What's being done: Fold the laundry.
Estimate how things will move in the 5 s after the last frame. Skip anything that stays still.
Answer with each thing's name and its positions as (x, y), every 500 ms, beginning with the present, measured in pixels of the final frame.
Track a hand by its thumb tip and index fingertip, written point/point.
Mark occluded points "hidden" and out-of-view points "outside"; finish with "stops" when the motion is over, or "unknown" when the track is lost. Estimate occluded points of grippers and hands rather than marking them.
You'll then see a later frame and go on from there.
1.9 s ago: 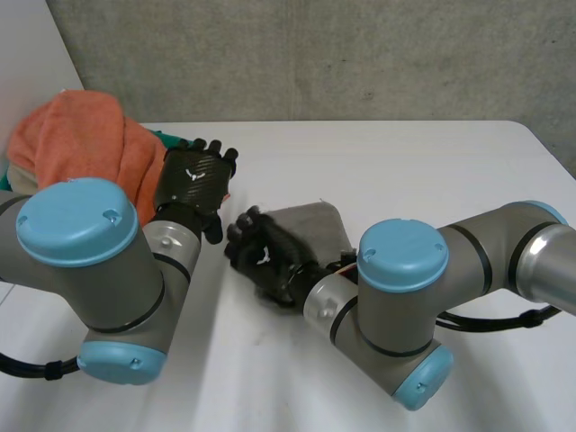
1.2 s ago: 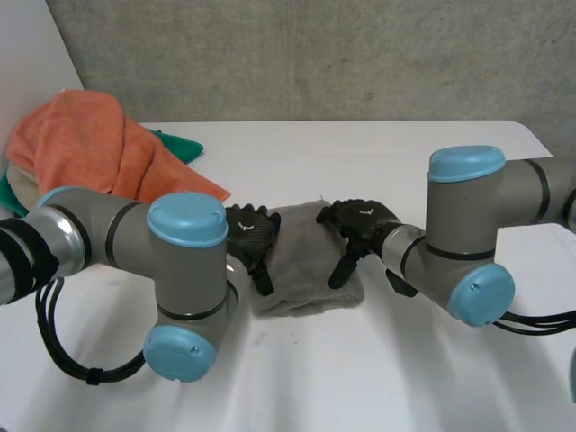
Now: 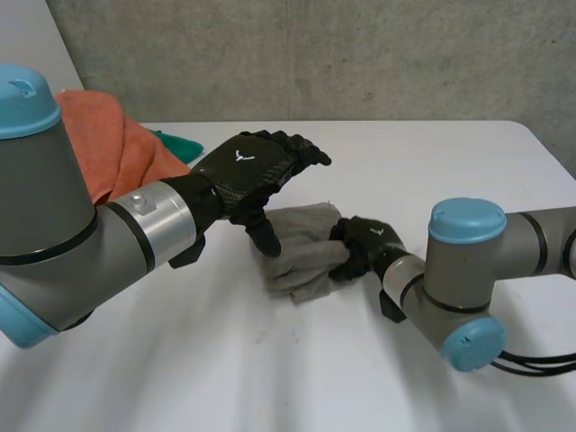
gray towel: (305, 251) (443, 185) (506, 184) (544, 184) (544, 184) hidden (544, 184) stops
orange towel: (110, 175) (110, 175) (110, 175) (110, 175) (110, 175) (112, 174) (195, 201) (320, 258) (328, 278) (328, 271) (308, 237)
left robot hand: (275, 254)/(330, 162) (275, 257)/(331, 164) (275, 263)/(330, 173) (275, 264)/(328, 175) (205, 222)/(251, 141) (108, 174)/(137, 115) (196, 196)/(212, 138) (289, 208)/(304, 130) (276, 234)/(309, 178) (312, 260)/(350, 225) (280, 212)/(298, 172)
right robot hand: (332, 275)/(331, 236) (466, 186)/(474, 154) outside outside outside (420, 219)/(388, 133) (424, 253)/(391, 174) (433, 246)/(406, 165) (436, 298)/(401, 220) (444, 330)/(408, 253) (390, 329)/(387, 248)

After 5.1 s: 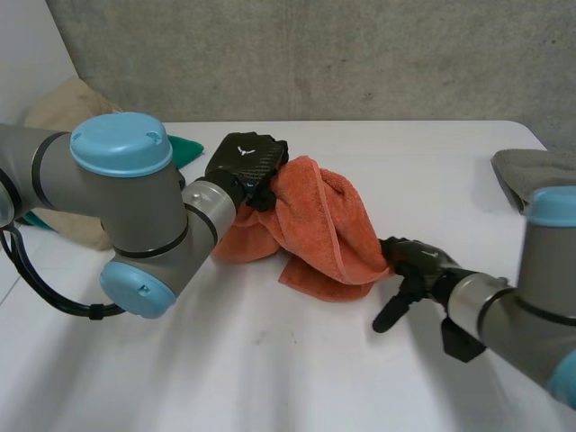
orange towel: (303, 229) (288, 203) (299, 254) (300, 256) (305, 187) (305, 172) (301, 231) (301, 247) (315, 234) (328, 221) (324, 215)
left robot hand: (273, 203)/(285, 162) (256, 193)/(260, 148) (233, 246)/(240, 206) (261, 221)/(284, 175) (249, 137)/(263, 89) (230, 177)/(240, 127) (227, 233)/(244, 171) (233, 260)/(267, 211) (207, 232)/(239, 184) (179, 203)/(206, 152) (181, 217)/(204, 167)
right robot hand: (377, 328)/(382, 247) (383, 214)/(376, 172) (404, 227)/(377, 181) (411, 244)/(379, 197) (411, 159)/(391, 113) (415, 156)/(395, 106) (412, 236)/(387, 190) (416, 260)/(391, 216) (456, 238)/(427, 192) (491, 217)/(457, 171) (470, 233)/(440, 188)

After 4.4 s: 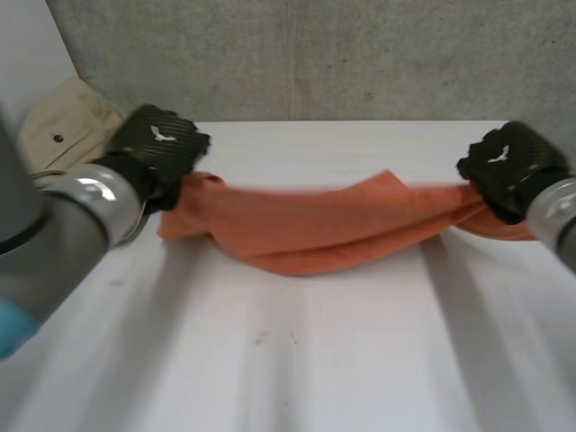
orange towel: (328, 222) (325, 216) (321, 210) (317, 203) (317, 189) (328, 201) (328, 201) (329, 215) (338, 283) (349, 250) (345, 237)
left robot hand: (178, 200)/(206, 149) (181, 214)/(204, 164) (184, 229)/(202, 179) (186, 243)/(200, 193) (176, 247)/(193, 190) (175, 238)/(190, 180) (174, 239)/(191, 181) (169, 262)/(187, 207) (148, 360)/(173, 317) (200, 212)/(211, 180) (211, 193)/(231, 133)
right robot hand: (495, 214)/(461, 167) (474, 230)/(443, 184) (454, 245)/(425, 201) (433, 261)/(408, 218) (472, 235)/(445, 171) (484, 253)/(469, 210) (469, 259)/(460, 220) (477, 261)/(469, 237) (553, 355)/(514, 317) (483, 225)/(461, 192) (481, 200)/(464, 140)

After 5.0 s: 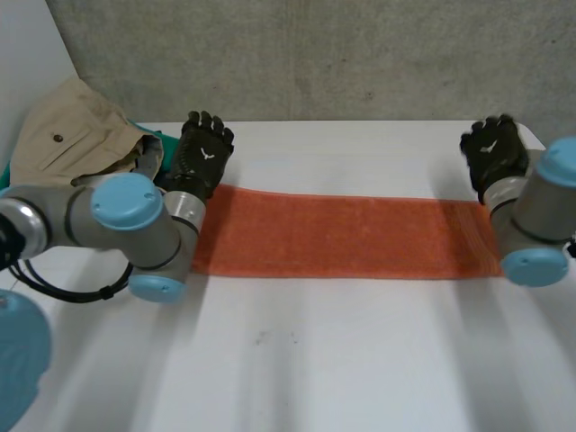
orange towel: (345, 237) (364, 239) (383, 242) (389, 245) (347, 248) (310, 250) (294, 252) (281, 253) (282, 255) (281, 255) (274, 247)
left robot hand: (211, 193)/(231, 133) (201, 213)/(223, 143) (191, 232)/(214, 154) (187, 246)/(212, 160) (211, 239)/(236, 149) (227, 233)/(251, 139) (211, 227)/(229, 131) (209, 237)/(222, 144) (257, 289)/(275, 209) (270, 256)/(322, 163) (274, 244)/(340, 147)
right robot hand: (481, 200)/(464, 140) outside outside outside outside (371, 268)/(345, 189) (326, 262)/(296, 181) (295, 261)/(264, 183) (311, 285)/(292, 222) (311, 309)/(277, 243) (306, 299)/(272, 233)

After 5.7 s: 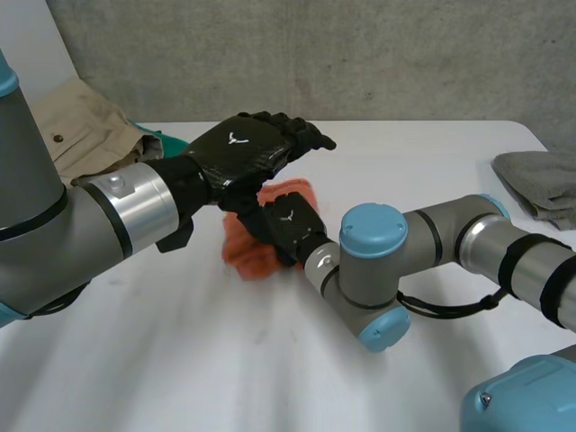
orange towel: (272, 228) (340, 177) (521, 77) (555, 163) stops
khaki shorts: (85, 166) (85, 166) (85, 166) (85, 166) (85, 166) (85, 166) (97, 161) (198, 179) (295, 225) (293, 220) (280, 189)
left robot hand: (268, 241)/(335, 146) (262, 233)/(326, 134) (263, 236)/(327, 137) (269, 231)/(323, 130) (266, 222)/(319, 118) (216, 190)/(257, 93) (109, 187)/(125, 131) (203, 159)/(223, 90) (240, 204)/(268, 124) (190, 210)/(213, 161) (184, 130)/(198, 101)
right robot hand: (285, 263)/(265, 216) (355, 181)/(335, 136) (542, 83)/(537, 36) outside outside (498, 104)/(510, 40) (376, 274)/(341, 194) (409, 246)/(386, 165) (386, 259)/(370, 174) (304, 282)/(284, 204) (347, 166)/(334, 108)

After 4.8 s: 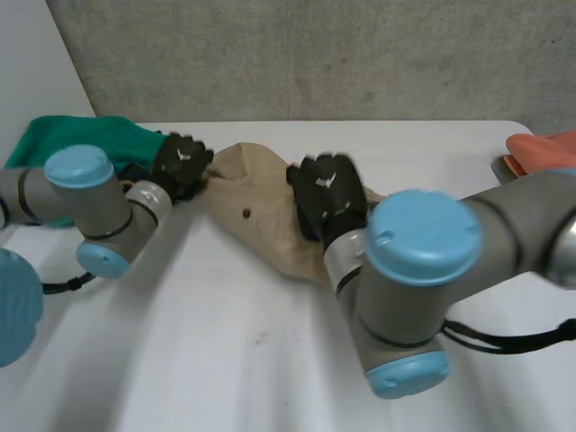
khaki shorts: (290, 212) (265, 155) (288, 207) (311, 259) (314, 263) (311, 242) (311, 235) (311, 232) (311, 229) (313, 235) (314, 243)
left robot hand: (198, 190)/(212, 156) (162, 41)/(178, 20) (188, 142)/(205, 111) (214, 244)/(232, 203) (225, 210)/(242, 170) (225, 152)/(245, 78) (221, 177)/(240, 105) (216, 221)/(232, 162) (211, 265)/(225, 220) (208, 294)/(224, 246) (205, 319)/(225, 265)
right robot hand: (308, 236)/(290, 173) (405, 61)/(400, 11) (389, 153)/(377, 100) (373, 245)/(353, 189) (372, 213)/(354, 165) (384, 174)/(368, 104) (398, 193)/(383, 128) (412, 226)/(397, 173) (426, 258)/(411, 218) (431, 284)/(415, 247) (434, 308)/(415, 271)

